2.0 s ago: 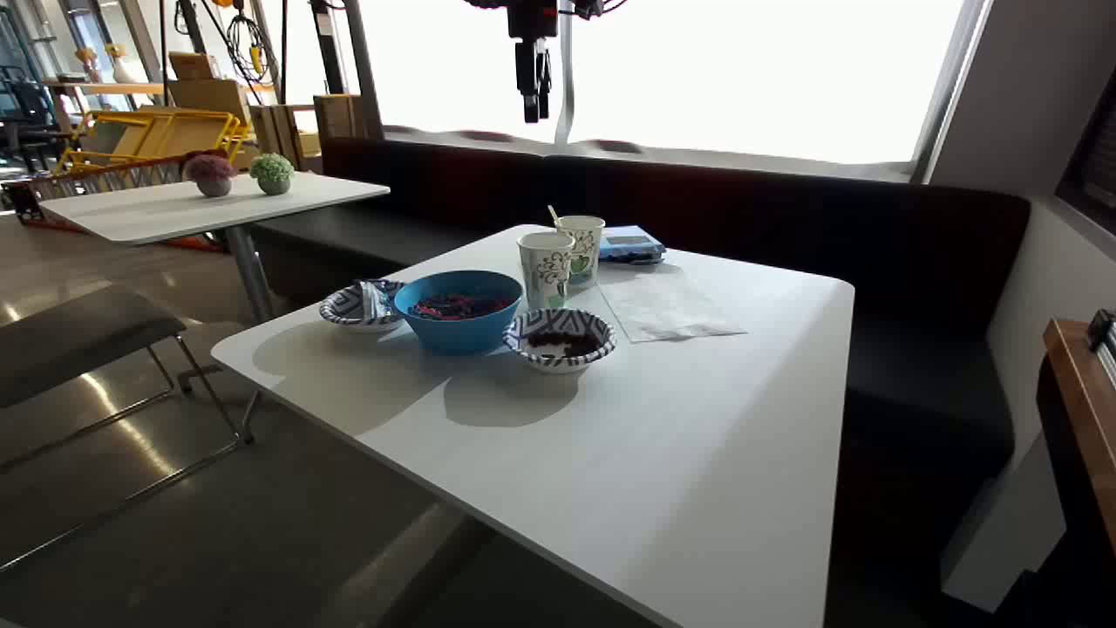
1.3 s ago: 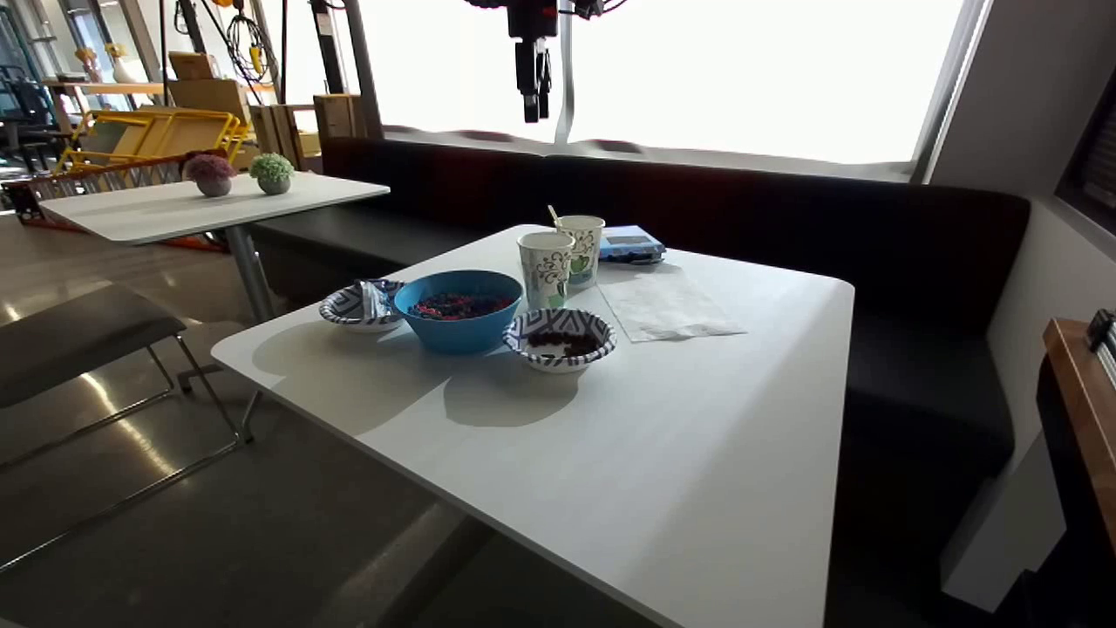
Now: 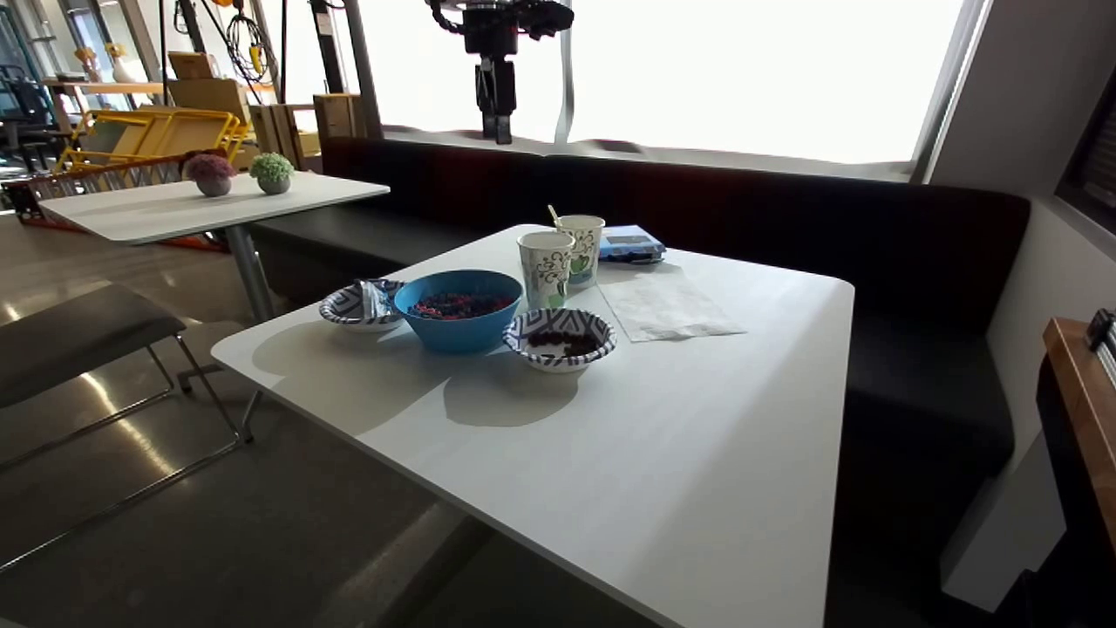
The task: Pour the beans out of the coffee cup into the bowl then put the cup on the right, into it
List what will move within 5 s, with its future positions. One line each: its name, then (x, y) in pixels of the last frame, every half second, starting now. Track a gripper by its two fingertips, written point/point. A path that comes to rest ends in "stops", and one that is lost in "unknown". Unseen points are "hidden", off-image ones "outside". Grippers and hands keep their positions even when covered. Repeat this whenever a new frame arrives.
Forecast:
gripper: (493, 140)/(506, 146) (531, 151)/(532, 149) (545, 144)/(521, 145) (563, 185)/(522, 191) (575, 201)/(532, 205) (568, 199)/(521, 203) (548, 226)/(489, 232) (546, 232)/(489, 242) (545, 234)/(500, 243) (534, 244)/(507, 250) (529, 258)/(527, 258)

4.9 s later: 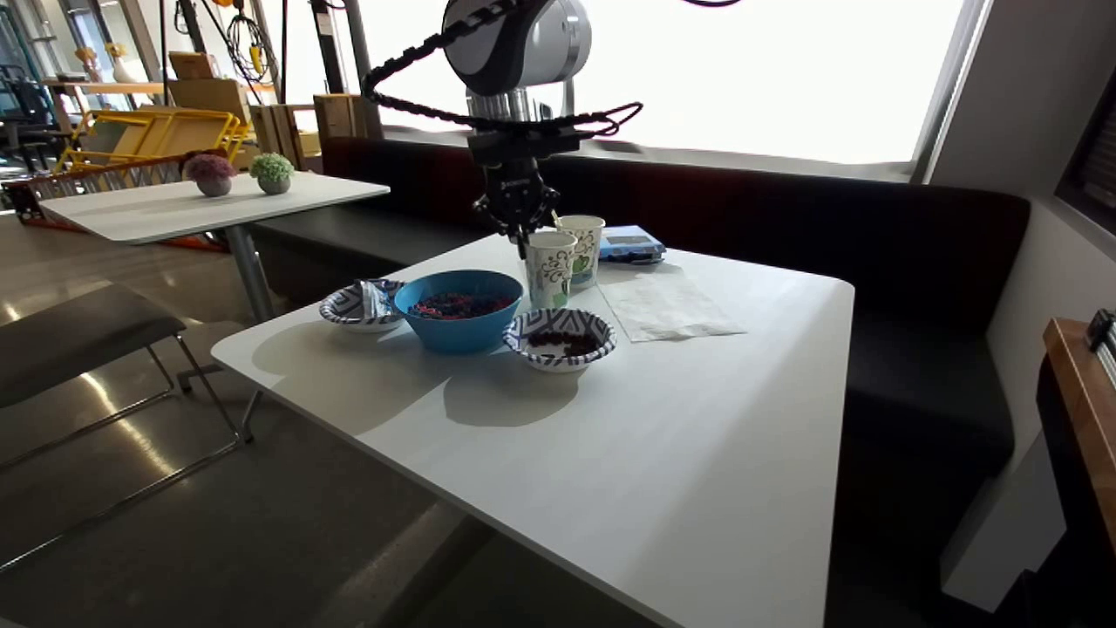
patterned paper coffee cup: (549, 269) (555, 257) (563, 222) (556, 242) (549, 263) (549, 272) (550, 280) (546, 289) (532, 291) (520, 281) (515, 275)
gripper: (528, 257)/(525, 258) (530, 244)/(528, 244) (539, 203)/(537, 203) (539, 222)/(537, 221) (535, 236)/(533, 235) (536, 241)/(535, 239) (552, 245)/(551, 243) (552, 257)/(551, 255) (541, 262)/(540, 260) (529, 251)/(528, 248) (528, 245)/(528, 242)

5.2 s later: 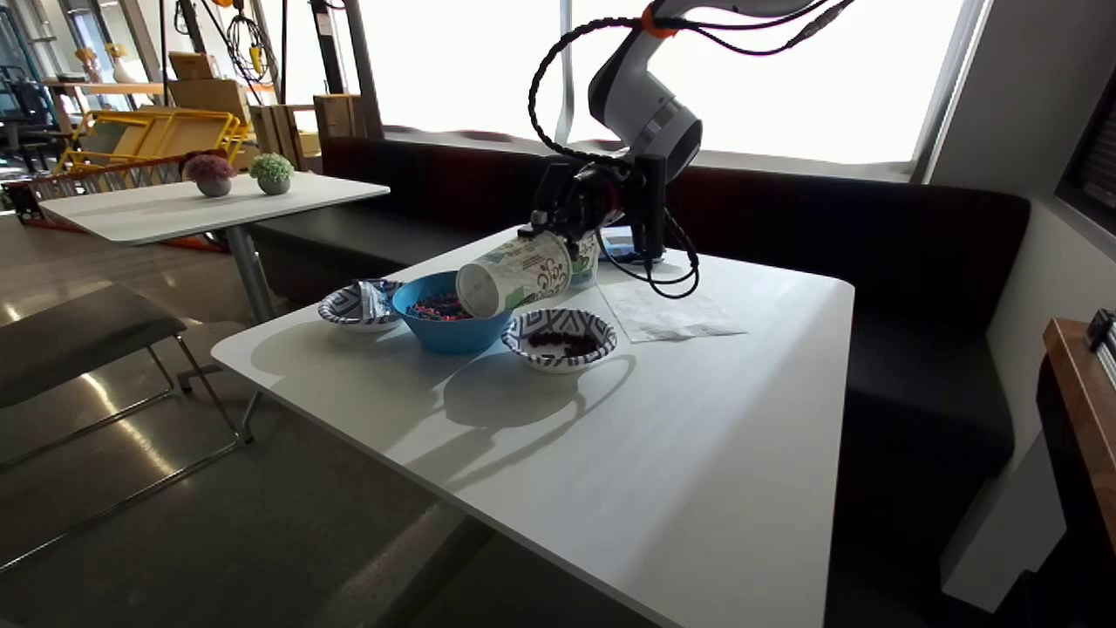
patterned paper coffee cup: (514, 274) (521, 256) (527, 239) (527, 228) (522, 222) (518, 219) (515, 221) (512, 223) (511, 238) (541, 231) (553, 217)
gripper: (528, 245)/(528, 243) (533, 220)/(533, 217) (548, 202)/(548, 199) (550, 203)/(550, 200) (552, 190)/(553, 187) (524, 186)/(524, 183) (525, 162)/(524, 159) (513, 177)/(512, 175) (501, 214)/(499, 213) (528, 210)/(527, 209) (544, 198)/(543, 199)

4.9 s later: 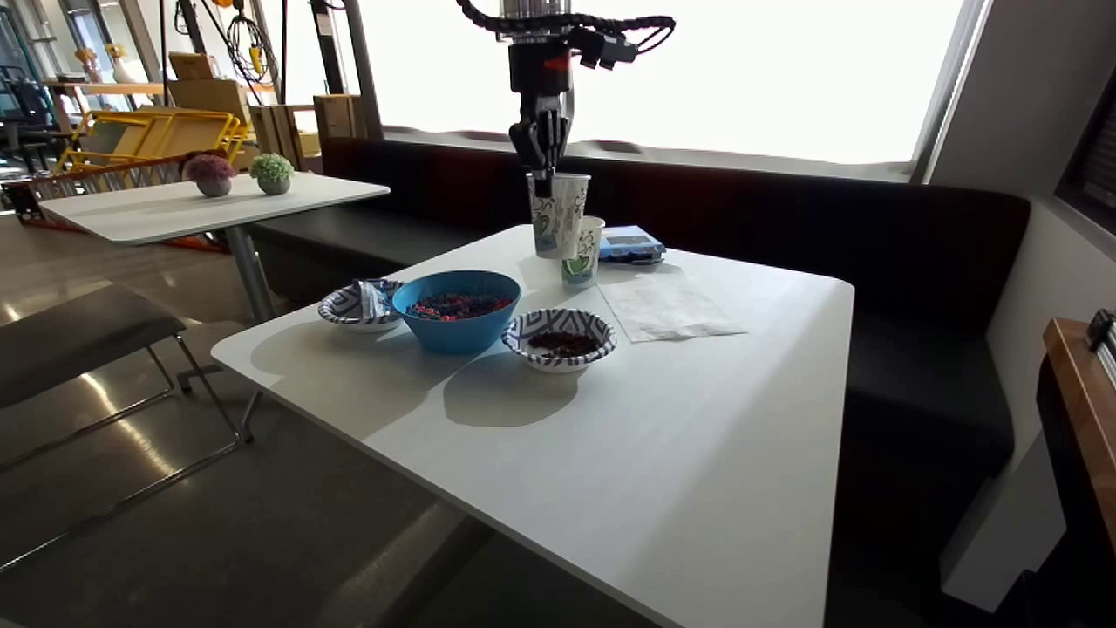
patterned paper coffee cup: (556, 215) (533, 233) (518, 244) (515, 254) stops
paper cup with stirrer: (579, 251) (579, 251) (579, 251) (579, 251) (579, 251) (579, 251) (579, 251) (579, 251) (578, 251) (573, 250) (564, 227)
gripper: (546, 197)/(545, 198) (522, 221)/(521, 222) (508, 235)/(508, 236) (513, 242)/(508, 249) (542, 185)/(530, 199) (562, 191)/(560, 206) (560, 190)/(557, 205) (565, 210)/(560, 224) (569, 232)/(566, 243) (572, 239)/(571, 242) (564, 212)/(564, 212)

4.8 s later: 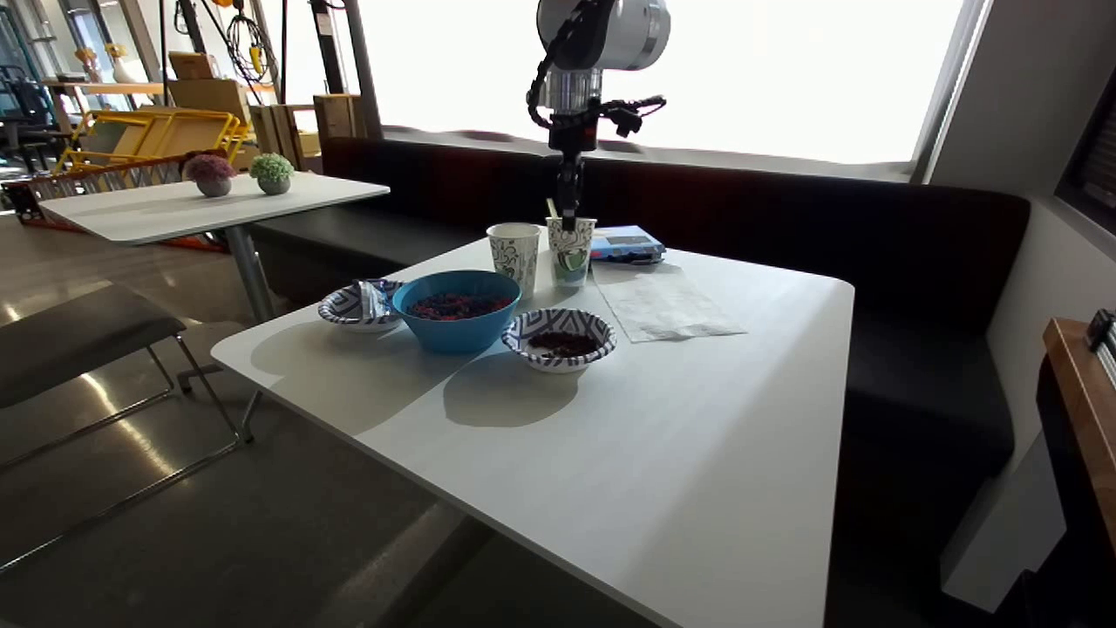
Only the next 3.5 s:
paper cup with stirrer: (570, 251) (554, 191) (537, 172) (523, 178) (512, 194) (510, 203) (510, 242) (509, 256)
gripper: (570, 230)/(570, 231) (553, 170)/(552, 170) (534, 139)/(534, 139) (523, 155)/(523, 156) (507, 171)/(507, 172) (509, 184)/(509, 184) (517, 185)/(516, 191) (539, 156)/(532, 169)

